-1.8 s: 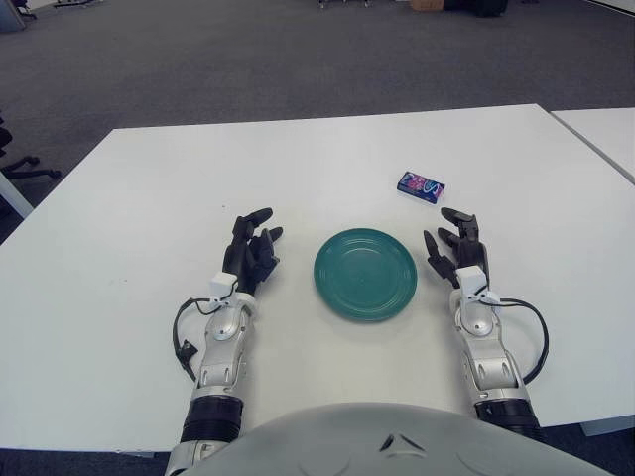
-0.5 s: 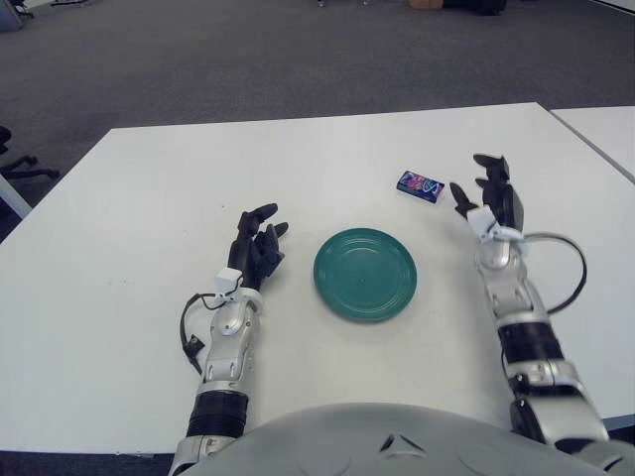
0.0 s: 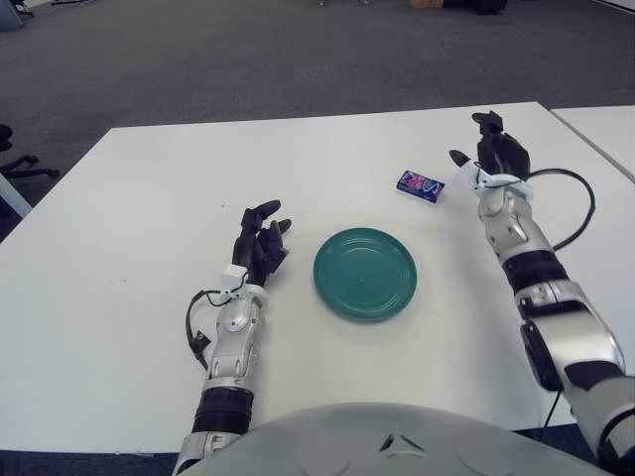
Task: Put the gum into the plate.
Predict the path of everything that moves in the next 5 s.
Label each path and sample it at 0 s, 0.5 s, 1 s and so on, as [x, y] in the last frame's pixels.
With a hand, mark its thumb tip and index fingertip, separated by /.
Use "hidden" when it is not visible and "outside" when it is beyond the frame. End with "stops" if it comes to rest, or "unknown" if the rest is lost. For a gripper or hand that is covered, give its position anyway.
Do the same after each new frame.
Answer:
right robot hand: [450, 152]/[473, 116] [436, 152]/[454, 115] [414, 170]/[429, 134] [409, 183]/[421, 149] [404, 192]/[415, 161] [402, 197]/[414, 169] [403, 202]/[416, 174] [403, 205]/[416, 176] [404, 208]/[416, 178] [409, 208]/[418, 181] [413, 207]/[421, 182]

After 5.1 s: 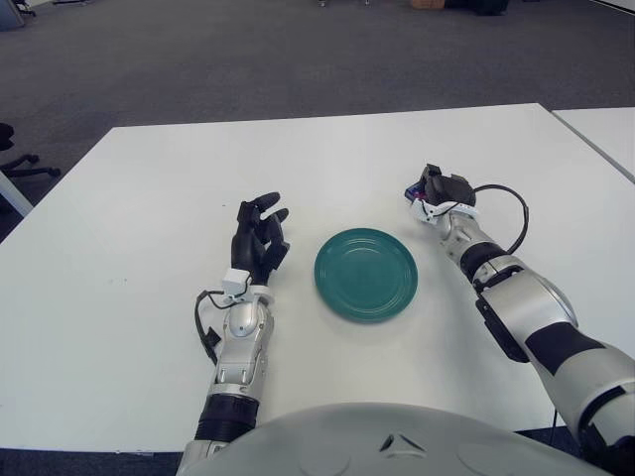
blue and purple gum pack: [428, 197] [428, 197] [428, 197] [431, 190] [434, 185] [435, 184] [432, 184] [425, 184] [424, 189] [425, 208] [432, 224]
right robot hand: [413, 207]/[421, 182] [413, 208]/[421, 183] [413, 208]/[421, 183] [410, 208]/[427, 184] [407, 208]/[432, 183] [406, 208]/[433, 181] [404, 210]/[428, 181] [403, 216]/[422, 185] [411, 211]/[420, 178] [418, 225]/[423, 187] [432, 243]/[432, 200]

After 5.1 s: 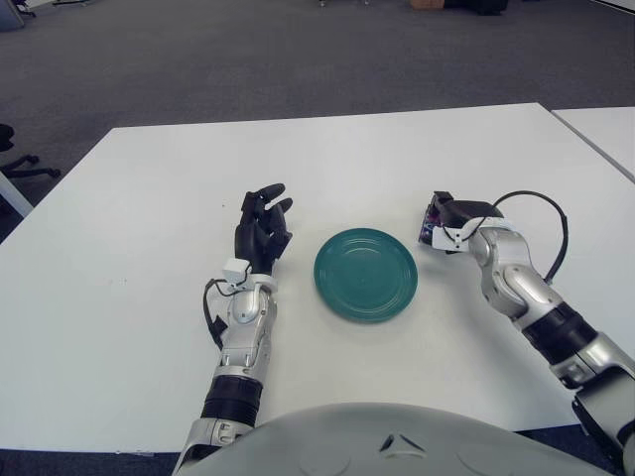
blue and purple gum pack: [434, 227] [436, 234] [436, 229] [436, 226] [437, 225] [437, 225] [436, 219] [439, 208] stops
right robot hand: [436, 247]/[435, 202] [442, 252]/[437, 206] [437, 248]/[437, 203] [424, 239]/[432, 203] [418, 238]/[430, 204] [419, 240]/[430, 205] [422, 234]/[435, 201] [423, 222]/[443, 192] [418, 220]/[443, 192] [418, 225]/[445, 195] [426, 221]/[451, 188]

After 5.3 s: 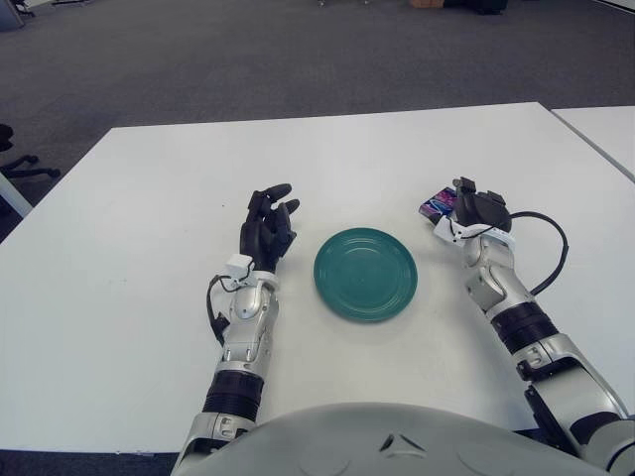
right robot hand: [431, 217]/[454, 182] [433, 209]/[455, 170] [443, 211]/[462, 168] [440, 213]/[459, 171] [436, 215]/[455, 175] [435, 218]/[452, 179] [444, 224]/[449, 180] [452, 232]/[447, 185] [458, 239]/[447, 189] [458, 234]/[443, 183] [459, 224]/[439, 174]

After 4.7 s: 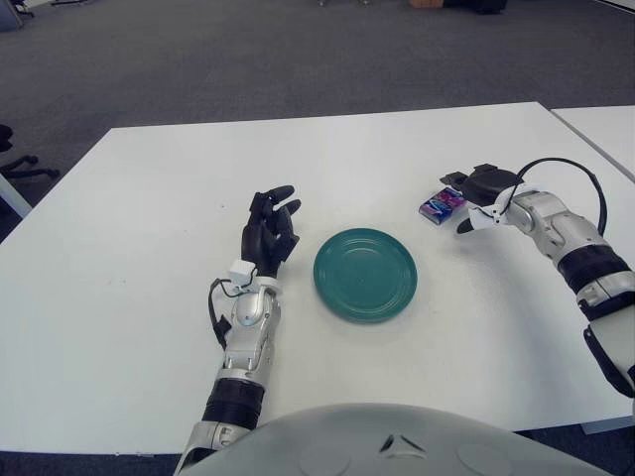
blue and purple gum pack: [443, 205] [443, 205] [443, 205] [443, 206] [443, 206] [443, 206] [442, 209] [442, 212] [443, 213] [440, 213] [430, 212]
left robot hand: [285, 207]/[294, 188] [284, 208]/[292, 189] [282, 212]/[291, 192] [284, 215]/[293, 195] [287, 218]/[296, 197] [290, 221]/[300, 199] [294, 221]/[305, 199] [295, 228]/[306, 204] [292, 240]/[303, 215] [289, 245]/[300, 219] [286, 244]/[297, 219]
right robot hand: [457, 231]/[440, 179] [460, 219]/[438, 170] [462, 221]/[437, 170] [459, 222]/[436, 173] [453, 224]/[434, 176] [446, 225]/[433, 179] [446, 227]/[438, 189] [446, 229]/[437, 195] [449, 230]/[437, 198] [447, 229]/[434, 198] [434, 227]/[426, 197]

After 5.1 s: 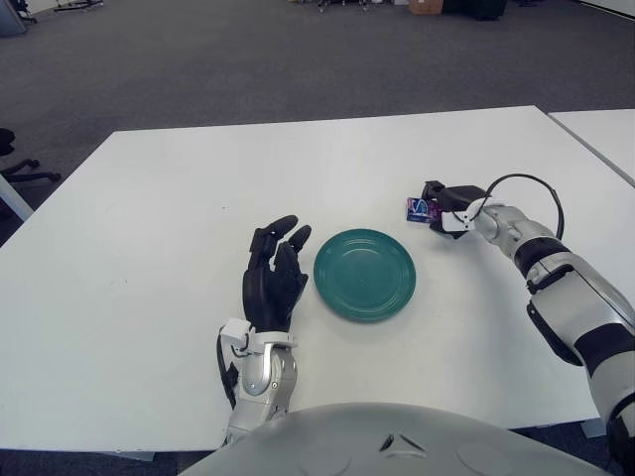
blue and purple gum pack: [428, 211] [419, 210] [415, 210] [416, 210] [411, 204] [398, 213] [372, 219] [359, 238] [353, 248] [357, 260] [365, 268]
left robot hand: [285, 244]/[297, 219] [281, 238]/[293, 213] [276, 231]/[289, 207] [273, 226]/[286, 203] [279, 228]/[291, 205] [282, 227]/[294, 204] [285, 229]/[298, 206] [286, 231]/[299, 207] [285, 232]/[299, 207] [283, 231]/[296, 207] [279, 233]/[291, 209]
right robot hand: [431, 226]/[424, 196] [421, 225]/[415, 195] [417, 226]/[410, 195] [421, 226]/[409, 195] [419, 220]/[401, 190] [407, 228]/[388, 199] [382, 234]/[360, 205] [369, 252]/[348, 223] [364, 263]/[342, 233] [372, 271]/[345, 240] [382, 274]/[354, 246]

